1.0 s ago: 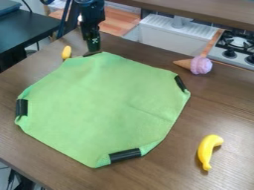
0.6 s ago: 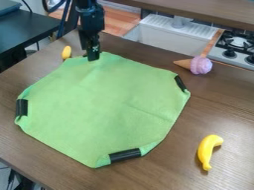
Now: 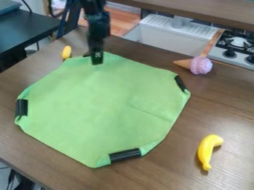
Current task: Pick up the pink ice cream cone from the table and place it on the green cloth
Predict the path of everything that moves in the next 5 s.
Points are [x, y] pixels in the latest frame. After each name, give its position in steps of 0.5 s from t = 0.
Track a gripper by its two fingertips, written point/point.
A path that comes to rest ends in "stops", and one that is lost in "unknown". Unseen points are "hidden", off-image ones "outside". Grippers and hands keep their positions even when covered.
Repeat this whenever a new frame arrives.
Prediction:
pink ice cream cone: [196, 65] [196, 65] [196, 65] [196, 65] [196, 65] [196, 65] [198, 65] [203, 67] [202, 64] [190, 55] [175, 57]
black robot gripper: [97, 64]/[94, 50] [123, 62]/[130, 47] [146, 60]/[156, 45] [163, 65]/[173, 49] [174, 65]/[183, 48] [180, 65]/[188, 49] [186, 68]/[194, 52] [189, 72]/[195, 59] [186, 70]/[192, 58] [174, 62]/[179, 50] [159, 64]/[165, 53]

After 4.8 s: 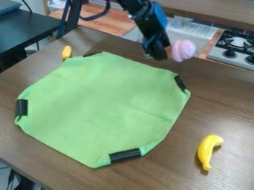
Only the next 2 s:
pink ice cream cone: [178, 51] [170, 67] [162, 82] [161, 85] [162, 85]
black robot gripper: [162, 59]/[167, 47] [154, 72]/[160, 60] [146, 85]/[153, 74] [138, 89]/[149, 72] [110, 69]/[120, 54]

